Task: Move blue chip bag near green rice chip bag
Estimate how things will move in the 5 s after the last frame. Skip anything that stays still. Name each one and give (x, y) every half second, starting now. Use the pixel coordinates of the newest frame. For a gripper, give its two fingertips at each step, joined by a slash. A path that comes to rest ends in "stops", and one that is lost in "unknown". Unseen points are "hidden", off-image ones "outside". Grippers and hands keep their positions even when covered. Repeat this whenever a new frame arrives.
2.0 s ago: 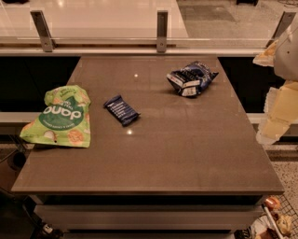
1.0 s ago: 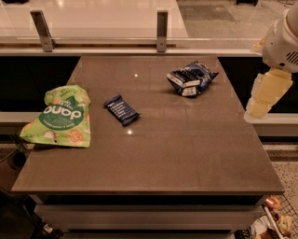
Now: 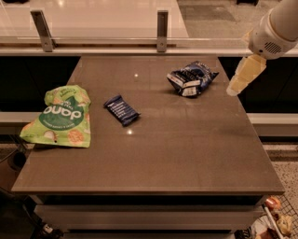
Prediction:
blue chip bag: (192, 79) (192, 79) (192, 79) (192, 79) (192, 79) (191, 79) (187, 78) (186, 77) stops
robot gripper with yellow fingers: (231, 93)/(244, 38) (224, 92)/(239, 43) (217, 91)/(235, 49) (206, 90)/(223, 54) (194, 88)/(212, 59) (185, 89)/(200, 64) (179, 92)/(189, 67) (179, 92)/(188, 70) (180, 90)/(184, 77) (180, 89)/(184, 79) (181, 91)/(184, 80)

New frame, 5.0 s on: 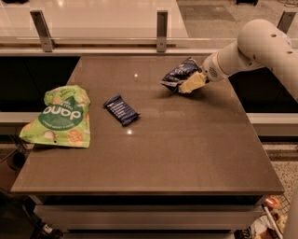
blue chip bag: (185, 77) (184, 77) (182, 78) (173, 81) (163, 86) (154, 93) (148, 99) (142, 103) (130, 113) (115, 124) (103, 134)
robot gripper with yellow fingers: (181, 91)/(184, 80) (182, 90)/(184, 79) (181, 93)/(183, 81) (174, 97)/(177, 85) (164, 103)/(168, 90) (156, 111)/(159, 97) (150, 117)/(154, 103) (144, 121)/(148, 107) (133, 132)/(136, 118) (118, 144)/(122, 128) (107, 153)/(111, 137)

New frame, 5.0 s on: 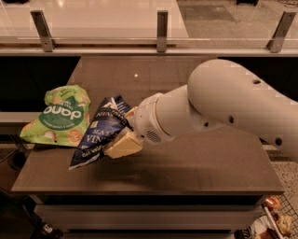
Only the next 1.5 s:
robot gripper with yellow fingers: (107, 153)/(111, 137) (106, 152)/(111, 136) (105, 155)/(115, 126) (103, 161)/(120, 111)

